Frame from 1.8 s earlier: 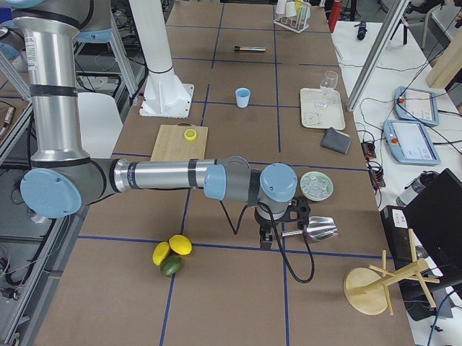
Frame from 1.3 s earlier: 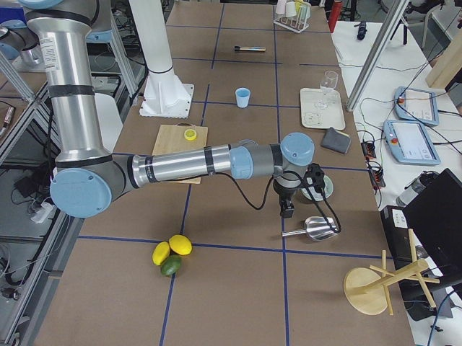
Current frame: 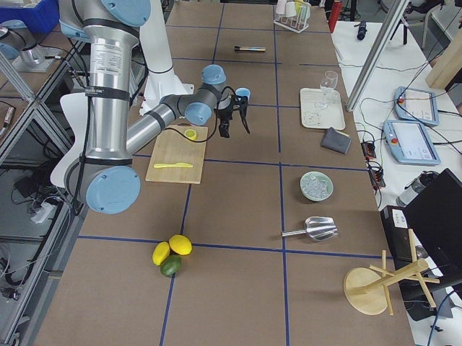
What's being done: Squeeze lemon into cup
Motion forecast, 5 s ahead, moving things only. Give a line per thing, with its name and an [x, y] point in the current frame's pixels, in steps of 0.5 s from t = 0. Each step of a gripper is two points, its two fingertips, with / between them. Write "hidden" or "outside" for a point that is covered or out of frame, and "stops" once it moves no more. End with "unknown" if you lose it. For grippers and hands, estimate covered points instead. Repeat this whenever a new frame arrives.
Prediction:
robot's right gripper: [231, 121]/[228, 138] [207, 112]/[205, 127] [201, 116]/[201, 129] [199, 121]/[198, 134] [197, 125]/[195, 138] [195, 127]/[194, 140] [194, 127]/[193, 140] [194, 129]/[193, 139] [194, 130]/[193, 139] [193, 127]/[191, 139] [191, 127]/[190, 139]

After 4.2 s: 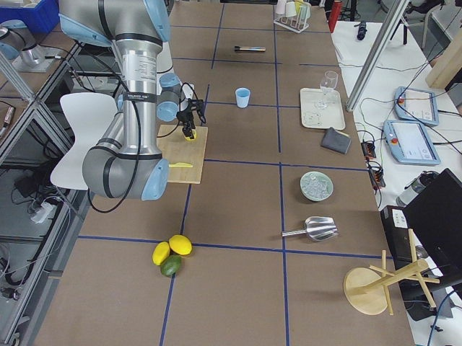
yellow lemon slice: [190, 133] [190, 133] [191, 133] [191, 133] [191, 133] [193, 131] [197, 127] [201, 123] [218, 110] [233, 97] [245, 87]
robot's right gripper: [194, 130]/[193, 139] [192, 126]/[191, 139] [191, 127]/[190, 140] [190, 128]/[189, 140] [190, 130]/[189, 140] [191, 130]/[190, 139] [195, 127]/[194, 135] [201, 123]/[200, 129] [217, 111]/[215, 116] [235, 95]/[234, 100] [244, 87]/[242, 91]

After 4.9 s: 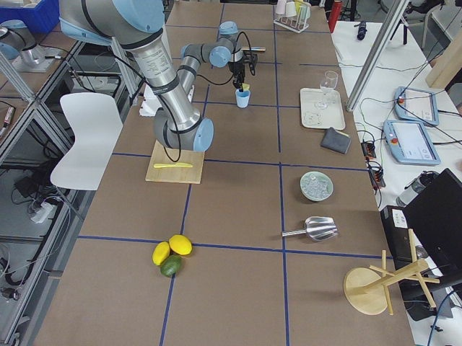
robot's left gripper: outside outside outside outside outside outside outside [266, 8]/[264, 14] [263, 20]/[263, 25] [259, 33]/[259, 39] [257, 41]/[257, 47]
robot's right gripper: [243, 88]/[241, 92] [247, 86]/[245, 90] [246, 87]/[245, 91] [244, 88]/[242, 93] [244, 89]/[242, 94] [246, 86]/[243, 94] [249, 84]/[245, 95] [252, 91]/[250, 104] [262, 107]/[263, 122] [270, 124]/[272, 141] [272, 126]/[273, 145]

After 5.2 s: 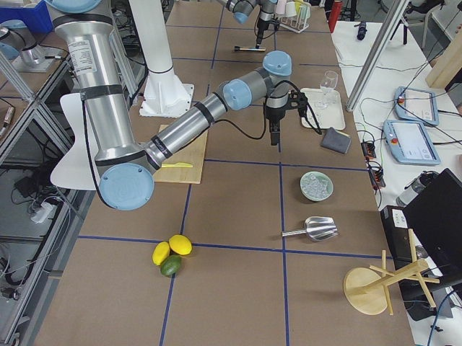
steel muddler with black tip: [250, 49] [250, 49] [250, 49] [250, 49] [250, 49] [255, 44] [262, 38] [277, 29] [282, 30] [281, 34] [278, 38]
robot's left gripper: [257, 42]/[256, 49] [255, 44]/[254, 51] [255, 44]/[255, 51] [255, 46]/[254, 53] [255, 48]/[254, 53] [255, 49]/[255, 51] [266, 39]/[265, 41] [284, 25]/[284, 28] [290, 29]/[289, 33] [288, 32]/[287, 35] [284, 31]/[282, 34]
robot's right gripper: [272, 126]/[274, 144] [272, 126]/[274, 145] [272, 126]/[274, 145] [272, 126]/[273, 145] [272, 126]/[274, 144] [272, 126]/[273, 144] [271, 126]/[273, 144] [271, 127]/[272, 145] [271, 130]/[272, 149] [273, 135]/[273, 154] [281, 169]/[283, 191]

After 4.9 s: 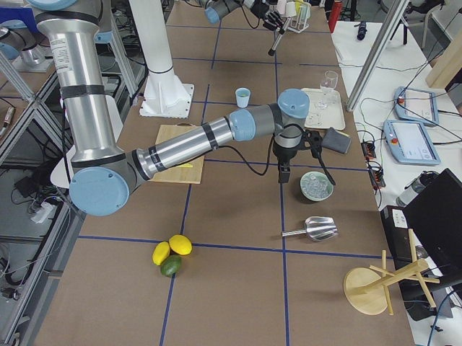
steel muddler with black tip: [280, 37] [272, 41] [263, 46] [258, 53] [254, 61] [251, 70] [247, 79] [245, 80] [244, 81] [243, 81] [244, 72]
robot's left gripper: [285, 31]/[283, 34] [279, 28]/[277, 30] [271, 30]/[269, 32] [259, 50]/[257, 52] [258, 57]/[256, 60] [255, 63]/[253, 66] [251, 71]/[249, 74] [248, 76]/[246, 79] [247, 79]/[245, 82] [247, 75]/[244, 78] [248, 62]/[245, 65]
robot's right gripper: [280, 161]/[281, 182] [273, 203]/[275, 228] [261, 219]/[263, 246] [257, 221]/[258, 248] [260, 219]/[261, 246] stops

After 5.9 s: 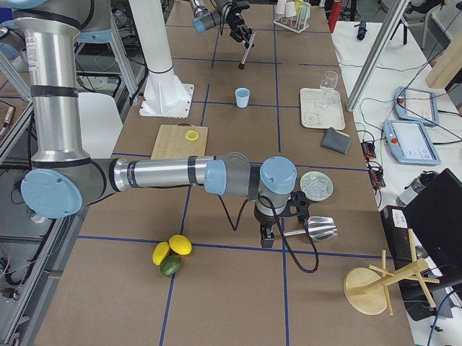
steel muddler with black tip: [247, 50] [250, 40] [251, 35] [250, 35] [248, 36] [250, 45] [250, 48] [249, 50] stops
robot's left gripper: [252, 47]/[247, 48] [255, 41]/[251, 42] [259, 32]/[257, 33] [255, 33]/[254, 35] [254, 37]/[253, 39] [256, 46]/[255, 49] [254, 52]/[253, 55] [254, 52]/[254, 55] [254, 52]/[254, 55] [256, 47]/[254, 57] [264, 44]/[264, 54]

